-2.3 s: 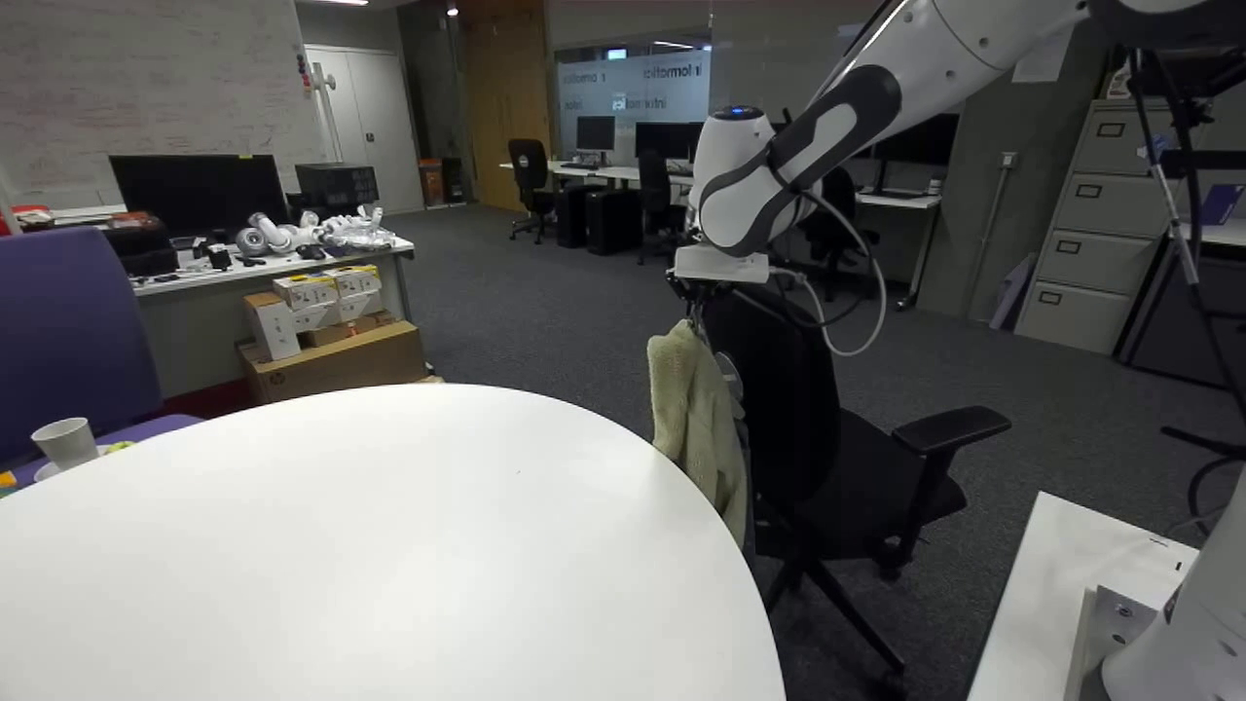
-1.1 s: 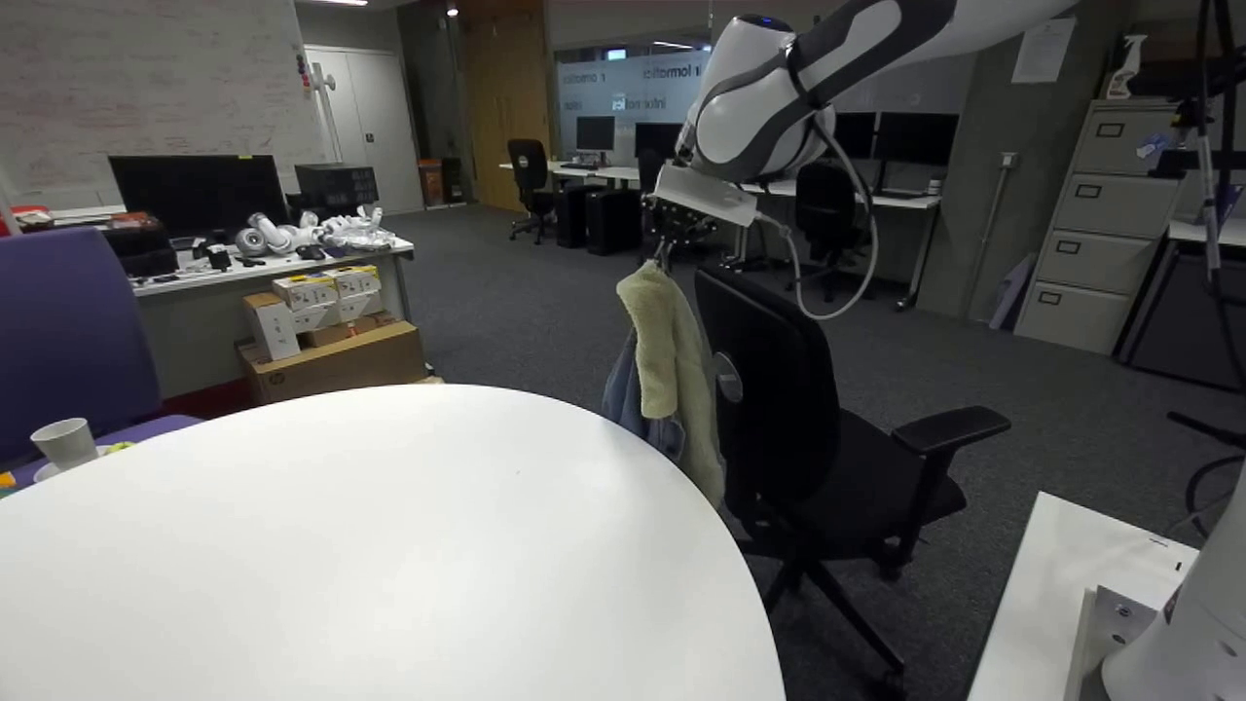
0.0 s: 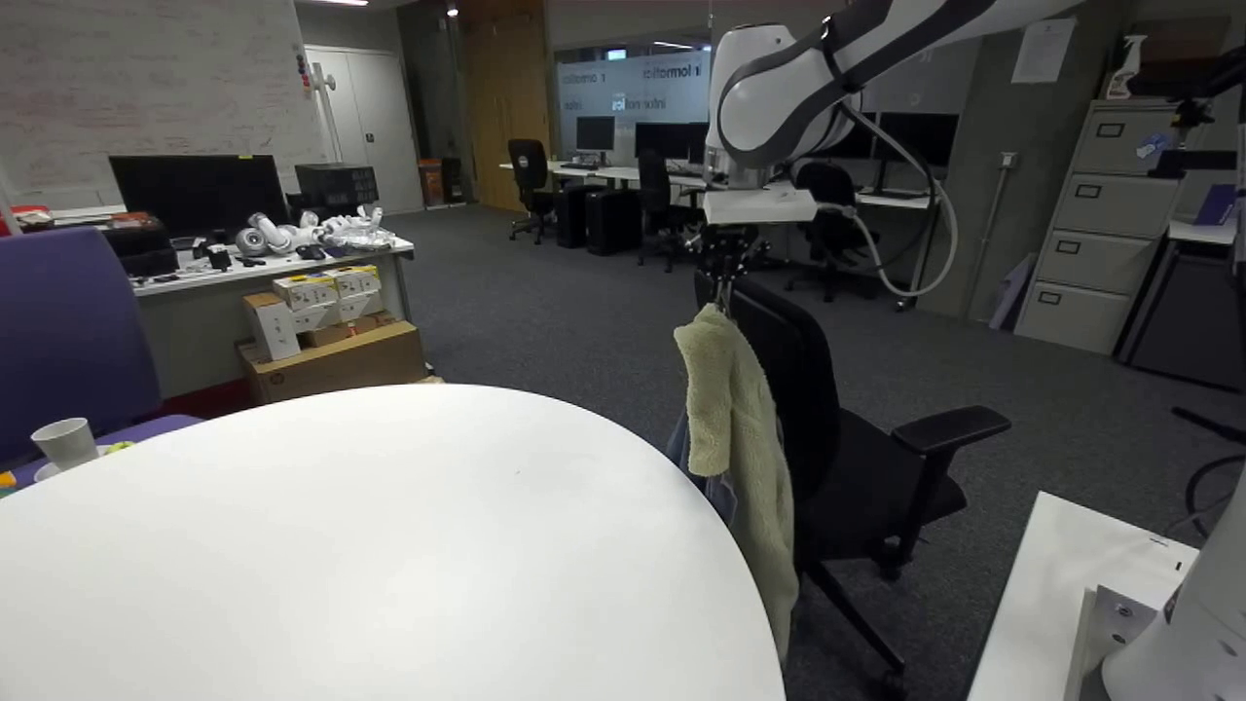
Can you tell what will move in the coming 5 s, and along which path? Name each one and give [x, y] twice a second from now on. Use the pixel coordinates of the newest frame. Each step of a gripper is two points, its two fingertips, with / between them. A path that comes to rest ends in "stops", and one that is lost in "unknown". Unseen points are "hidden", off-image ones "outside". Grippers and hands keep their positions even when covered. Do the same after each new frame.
denim jacket with fleece lining: [736, 487] [719, 464] [720, 467] [699, 430] [678, 393] [671, 349] [674, 300] [677, 255] [692, 230] [716, 233] [714, 286]
gripper: [723, 299]/[718, 299] [721, 291]/[716, 291] [721, 292]/[717, 292] [708, 287]/[703, 286] [689, 220]/[684, 219] [693, 151]/[689, 149] [705, 85]/[701, 83] [713, 16]/[710, 13] outside outside [832, 140]/[830, 138]

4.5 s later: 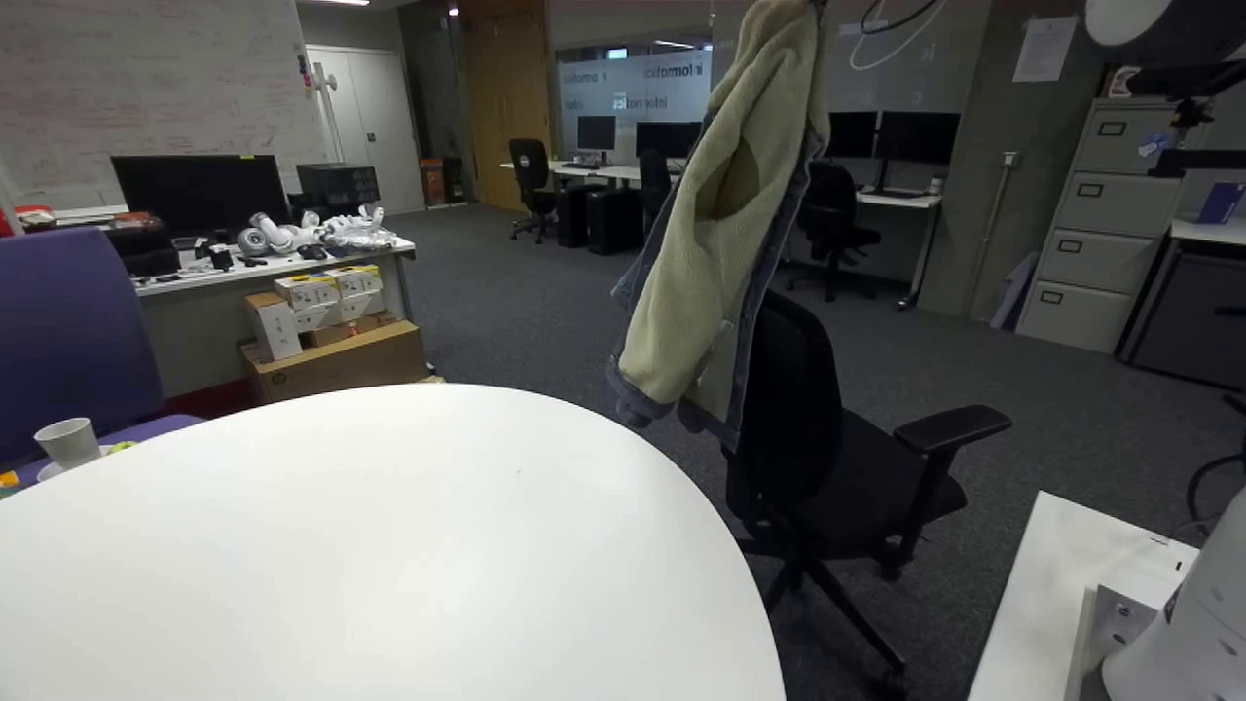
denim jacket with fleece lining: [716, 230] [715, 282] [698, 341] [692, 361] [696, 343] [698, 319] [717, 286] [740, 246] [802, 224] [864, 204] [904, 194]
gripper: outside [836, 130]/[834, 127] [786, 255]/[783, 254] [783, 273]/[779, 272] [774, 209]/[771, 208] [814, 169]/[811, 167] [850, 161]/[848, 159] [854, 120]/[852, 117] [865, 81]/[863, 78] [884, 49]/[882, 46] [896, 19]/[894, 16]

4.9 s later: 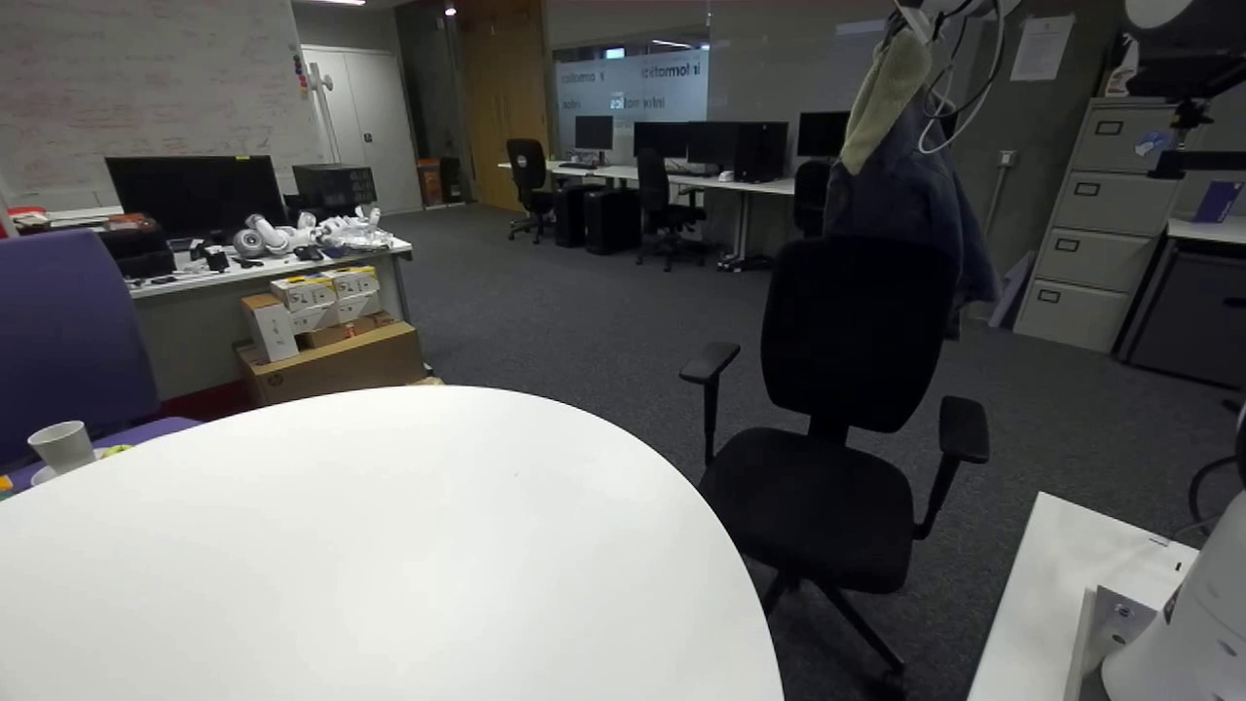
denim jacket with fleece lining: [903, 193] [909, 204] [862, 222] [792, 260] [736, 275] [705, 260] [714, 244] [726, 228] [738, 212] [743, 266] [724, 312]
gripper: [896, 22]/[894, 19] [848, 33]/[844, 30] [751, 99]/[748, 97] [689, 187]/[686, 186] [731, 141]/[728, 138] [770, 67]/[768, 64] [800, 59]/[798, 55] outside outside [874, 85]/[872, 82] [842, 204]/[839, 201]

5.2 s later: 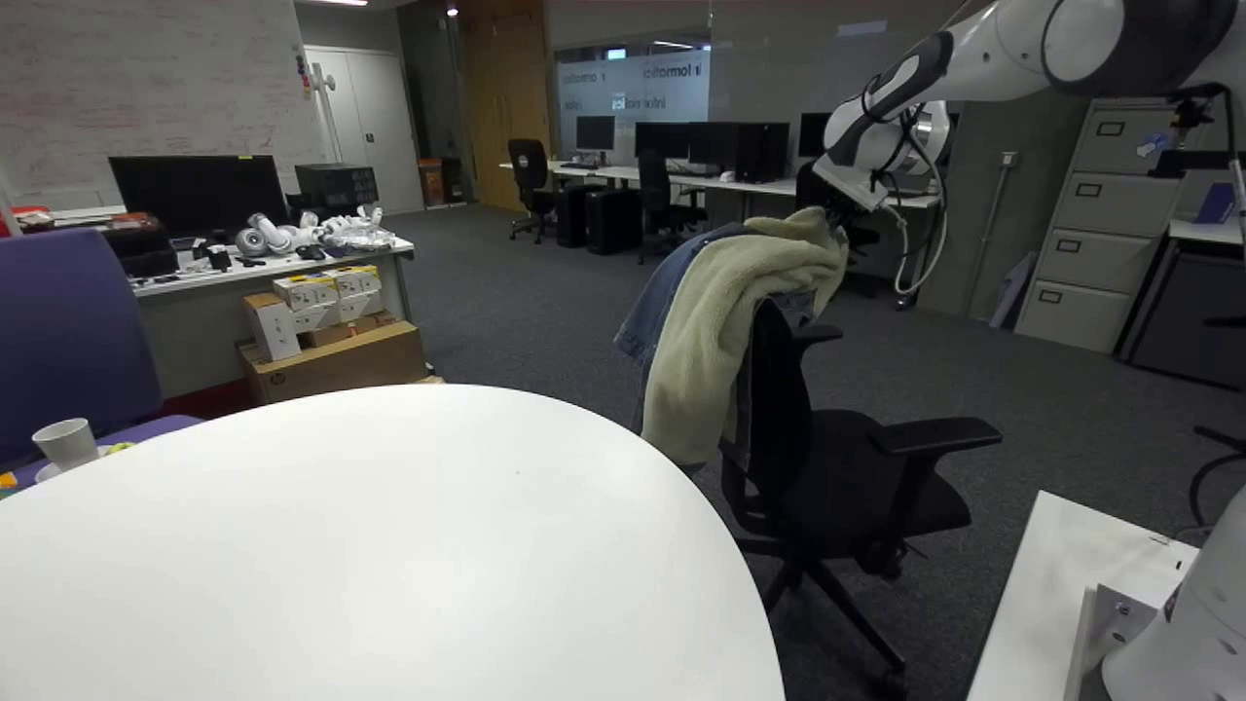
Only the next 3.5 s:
gripper: [835, 224]/[832, 222] [828, 289]/[825, 288] [839, 311]/[819, 303] [832, 274]/[796, 257] [810, 191]/[774, 167] [759, 146]/[716, 118] [704, 201]/[648, 187] [665, 291]/[608, 295]

